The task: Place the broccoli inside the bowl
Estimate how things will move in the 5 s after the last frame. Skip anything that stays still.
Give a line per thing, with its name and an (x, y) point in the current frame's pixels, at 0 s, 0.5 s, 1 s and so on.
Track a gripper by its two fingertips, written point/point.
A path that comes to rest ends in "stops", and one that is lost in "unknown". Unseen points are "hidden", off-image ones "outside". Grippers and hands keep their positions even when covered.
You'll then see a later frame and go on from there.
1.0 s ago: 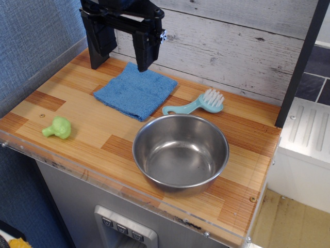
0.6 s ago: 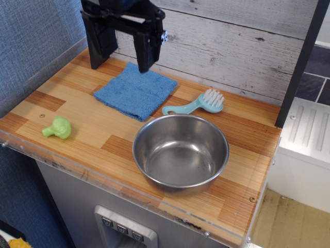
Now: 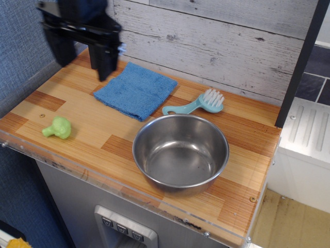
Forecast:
green toy broccoli: (58, 128) (58, 128) (58, 128) (58, 128) (58, 128) (58, 127) (59, 125) (85, 97) (127, 97) (164, 116) (175, 145)
black robot gripper: (64, 66)/(103, 81) (38, 81)/(75, 95) (24, 103)/(60, 115) (35, 121)/(69, 130) (40, 134)/(72, 142) (44, 135)/(71, 141) (44, 132)/(71, 137) (70, 103)/(99, 112) (113, 102)/(142, 115) (149, 117)/(175, 136) (161, 144)/(185, 166)

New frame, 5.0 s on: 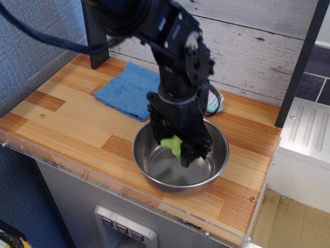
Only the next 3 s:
green toy broccoli: (175, 145) (182, 164) (185, 172) (180, 167) stops
black robot gripper: (161, 144)/(185, 166) (168, 162)/(191, 184) (166, 167)/(194, 189) (156, 155)/(186, 179) (154, 132)/(187, 154) (153, 102)/(189, 123) (147, 92)/(185, 113)

